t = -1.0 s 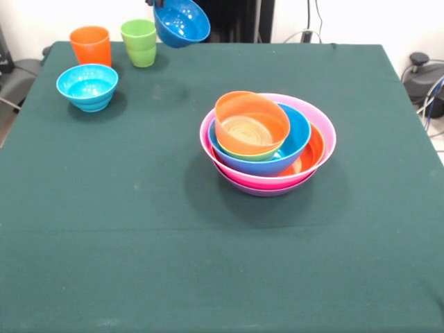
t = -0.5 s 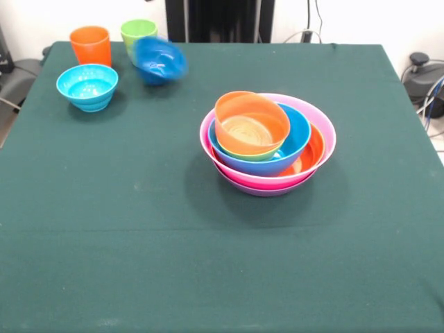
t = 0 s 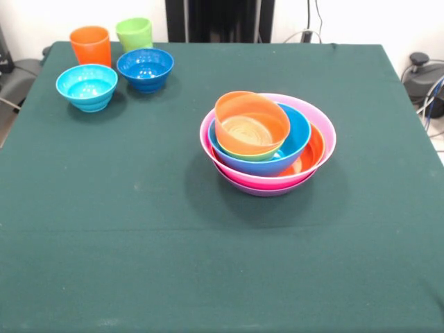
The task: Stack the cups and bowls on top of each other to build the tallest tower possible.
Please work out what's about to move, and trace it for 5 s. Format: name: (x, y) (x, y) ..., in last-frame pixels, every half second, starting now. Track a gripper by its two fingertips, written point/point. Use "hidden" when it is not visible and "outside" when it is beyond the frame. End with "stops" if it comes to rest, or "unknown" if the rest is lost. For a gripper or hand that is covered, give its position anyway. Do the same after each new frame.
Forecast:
gripper: outside (183, 3)/outside (189, 26)/(165, 23) (204, 63)/(181, 62) (203, 74)/(181, 74) (207, 79)/(186, 80) (218, 78)/(196, 80) (219, 68)/(196, 69) (234, 43)/(209, 45) (226, 6)/(199, 7) (232, 45)/(205, 47)

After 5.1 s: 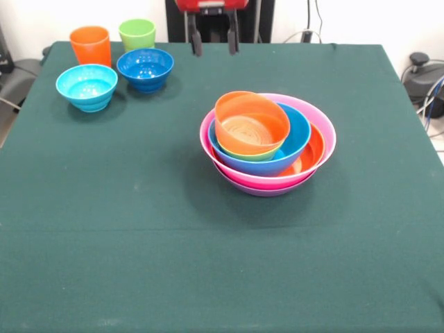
gripper: (232, 60)/(206, 62) (235, 73)/(210, 75) (222, 89)/(196, 90) (214, 98)/(188, 98) (227, 79)/(200, 80) (248, 50)/(220, 51) (254, 49)/(227, 52) (251, 44)/(224, 47) (244, 38)/(218, 40) (235, 37)/(209, 40) (235, 37)/(209, 39)

